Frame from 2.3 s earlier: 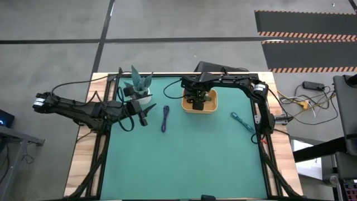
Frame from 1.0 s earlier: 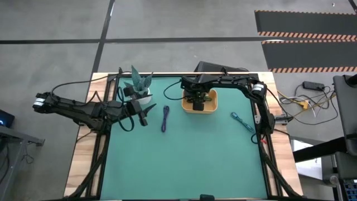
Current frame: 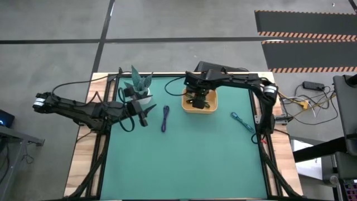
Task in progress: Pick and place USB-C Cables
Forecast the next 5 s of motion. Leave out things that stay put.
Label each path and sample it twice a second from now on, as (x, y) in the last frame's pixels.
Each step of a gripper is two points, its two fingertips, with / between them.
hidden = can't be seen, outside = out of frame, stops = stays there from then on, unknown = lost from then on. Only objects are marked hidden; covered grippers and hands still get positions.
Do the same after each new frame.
purple bundled cable: (165, 118) (165, 118) (165, 118) (165, 118) (165, 118) (165, 118) (165, 118) (166, 118) (167, 115) (170, 109) (176, 114)
robot's left gripper: (152, 96)/(156, 103) (152, 98)/(156, 105) (158, 109)/(161, 115) (166, 116)/(169, 122) (165, 120)/(168, 126) (163, 117)/(168, 122) (164, 119)/(167, 122) (165, 120)/(166, 120) (167, 116)/(167, 116) (169, 111)/(169, 111) (175, 116)/(175, 116)
robot's right gripper: (198, 96)/(198, 94) (193, 103)/(194, 100) (191, 105)/(191, 102) (193, 105)/(193, 102) (193, 105)/(193, 102) (193, 105)/(193, 102) (193, 105)/(194, 102) (193, 106)/(194, 103) (193, 106)/(194, 103) (192, 109)/(192, 105) (192, 113)/(192, 109)

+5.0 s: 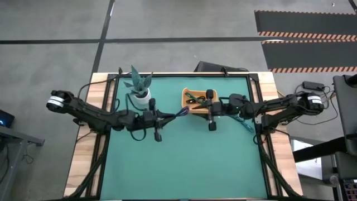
purple bundled cable: (176, 114) (177, 116) (177, 115) (177, 115) (178, 113) (178, 112) (178, 112) (179, 111) (177, 109) (181, 105) (188, 104)
robot's left gripper: (175, 116)/(175, 116) (176, 117)/(176, 118) (176, 117)/(176, 118) (176, 114)/(177, 115) (177, 112)/(177, 113) (177, 112)/(177, 113) (177, 112)/(177, 113) (177, 111)/(177, 114) (172, 108)/(173, 116) (158, 106)/(159, 113) (154, 106)/(156, 113)
robot's right gripper: (192, 113)/(192, 109) (190, 113)/(189, 109) (185, 116)/(184, 110) (182, 116)/(181, 107) (179, 115)/(177, 106) (178, 114)/(177, 108) (178, 111)/(178, 110) (178, 111)/(177, 110) (175, 109)/(175, 109) (176, 104)/(176, 103) (184, 109)/(184, 108)

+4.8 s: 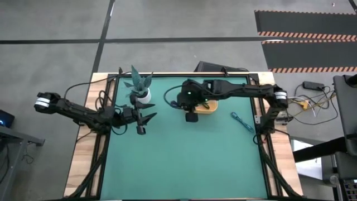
purple bundled cable: (184, 104) (194, 104) (196, 103) (198, 102) (200, 102) (199, 102) stops
robot's right gripper: (180, 107)/(180, 106) (190, 109)/(190, 108) (196, 101)/(196, 100) (197, 100)/(197, 100) (196, 103)/(196, 103) (195, 104)/(195, 103) stops

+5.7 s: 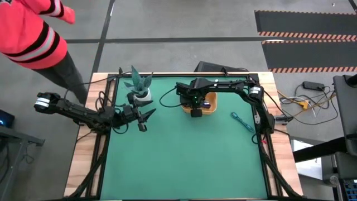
robot's left gripper: (153, 101)/(156, 108) (153, 101)/(156, 108) (153, 101)/(156, 108) (153, 102)/(156, 108) (153, 102)/(156, 108) (153, 102)/(156, 108) (153, 101)/(155, 108) (159, 102)/(161, 109) (180, 105)/(182, 112) (199, 109)/(202, 117) (208, 112)/(209, 119)
robot's right gripper: (193, 106)/(193, 105) (193, 106)/(193, 106) (194, 107)/(194, 106) (193, 107)/(193, 104) (193, 103)/(194, 99) (194, 105)/(194, 102) (190, 115)/(190, 111) (192, 119)/(191, 115) (204, 120)/(204, 117) (213, 124)/(212, 121) (219, 126)/(219, 123)

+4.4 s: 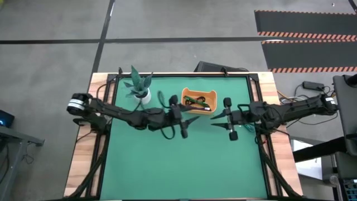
teal bundled cable: (243, 122) (243, 122) (243, 122) (243, 122) (243, 122) (243, 122) (243, 122) (243, 122) (243, 123) (237, 121) (231, 120)
robot's left gripper: (197, 108)/(199, 116) (207, 111)/(209, 119) (205, 112)/(207, 119) (202, 110)/(204, 117) (197, 108)/(198, 115) (184, 103)/(186, 111) (175, 100)/(177, 107) stops
robot's right gripper: (211, 123)/(210, 120) (218, 126)/(217, 123) (222, 114)/(222, 112) (228, 110)/(229, 109) (237, 114)/(238, 113) (236, 120)/(240, 116) (236, 120)/(240, 116) (233, 120)/(237, 115) (232, 120)/(235, 116) (232, 119)/(233, 118) (230, 119)/(231, 118)

